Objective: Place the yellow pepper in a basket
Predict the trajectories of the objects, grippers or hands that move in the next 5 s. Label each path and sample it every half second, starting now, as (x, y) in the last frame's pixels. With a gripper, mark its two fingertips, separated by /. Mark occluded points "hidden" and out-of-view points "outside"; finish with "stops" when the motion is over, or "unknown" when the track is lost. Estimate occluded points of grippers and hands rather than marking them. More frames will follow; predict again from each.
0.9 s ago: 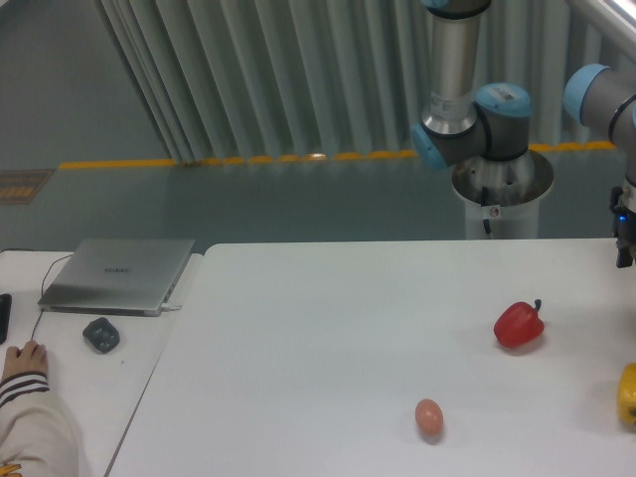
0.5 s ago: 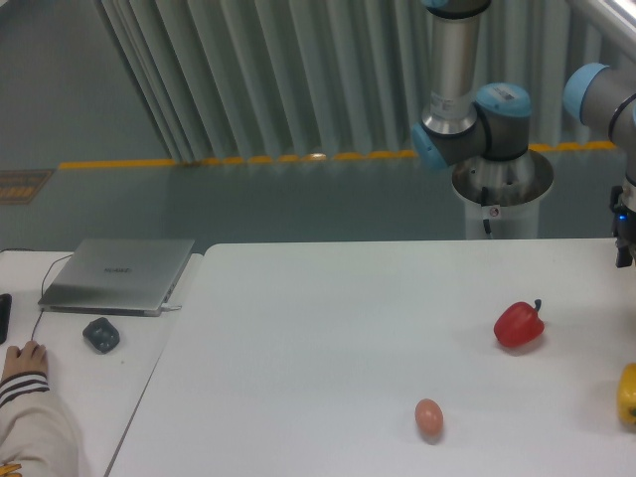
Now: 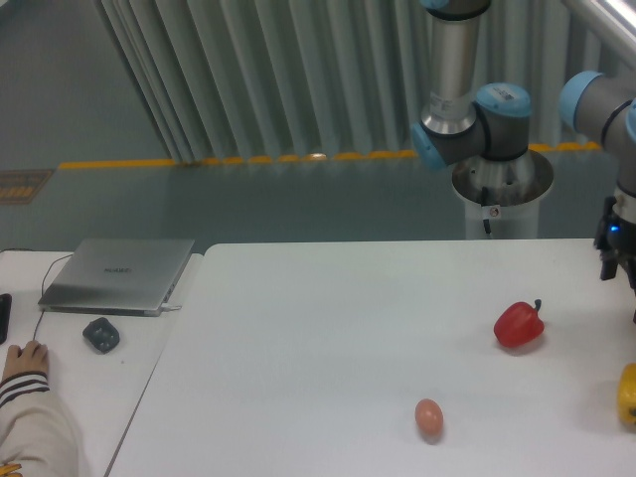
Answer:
yellow bell pepper: (631, 395) (631, 395) (631, 395) (631, 395) (631, 395) (631, 395) (631, 395) (631, 395) (621, 387) (603, 374) hidden
gripper: outside/(610, 284) outside/(590, 303) outside/(581, 333) outside/(584, 350) outside/(601, 358) outside/(619, 372) outside/(618, 377) outside/(613, 388) outside/(632, 397) (628, 398)/(598, 389) (631, 351)/(602, 340)

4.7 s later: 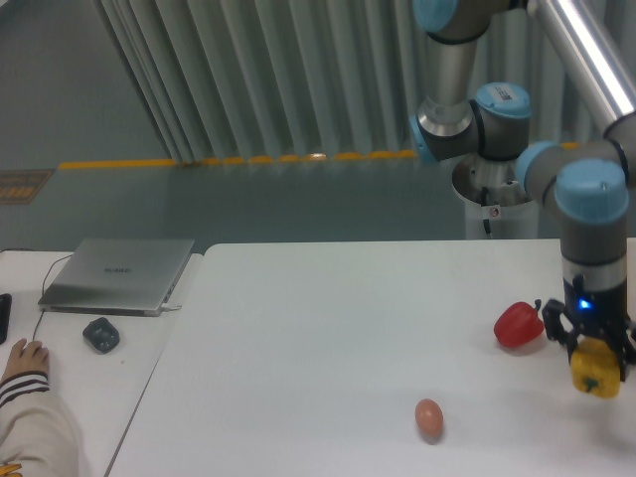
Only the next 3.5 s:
gripper: (614, 376)/(584, 367) outside outside outside outside outside outside outside

